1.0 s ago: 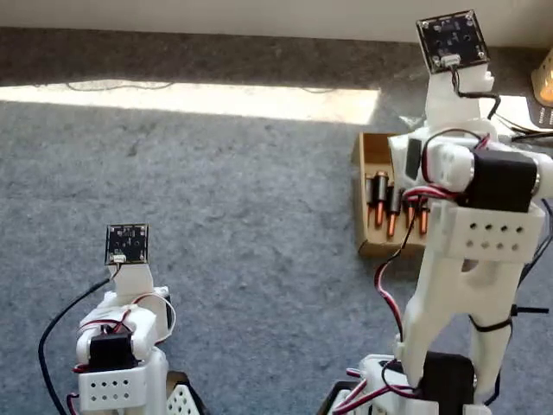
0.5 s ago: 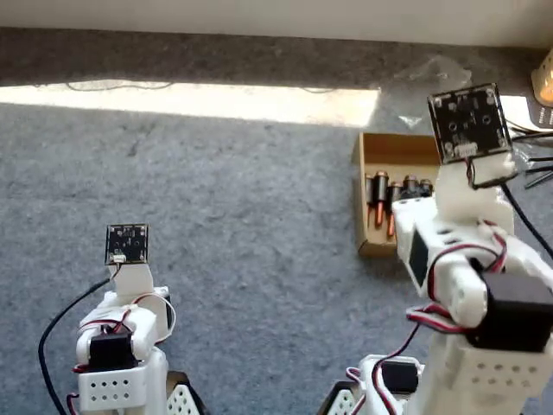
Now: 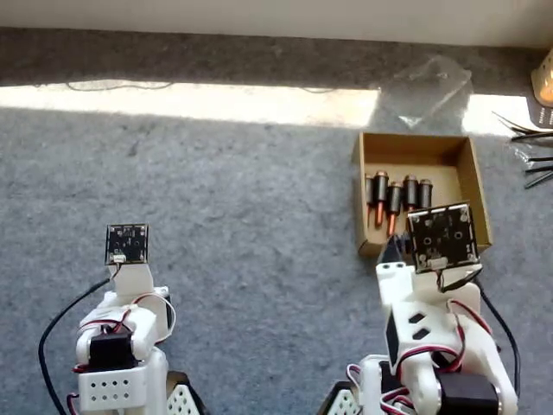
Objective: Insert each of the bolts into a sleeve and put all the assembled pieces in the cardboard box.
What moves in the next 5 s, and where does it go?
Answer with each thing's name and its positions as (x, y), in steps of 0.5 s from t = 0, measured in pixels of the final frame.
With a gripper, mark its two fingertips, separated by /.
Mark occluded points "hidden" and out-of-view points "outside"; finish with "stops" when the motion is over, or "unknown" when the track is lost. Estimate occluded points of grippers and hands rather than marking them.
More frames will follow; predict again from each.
right gripper: (395, 235)/(420, 233) (383, 246)/(405, 245) (377, 269)/(394, 268) (373, 287)/(384, 287) (374, 290)/(382, 290) (373, 297)/(381, 297) stops

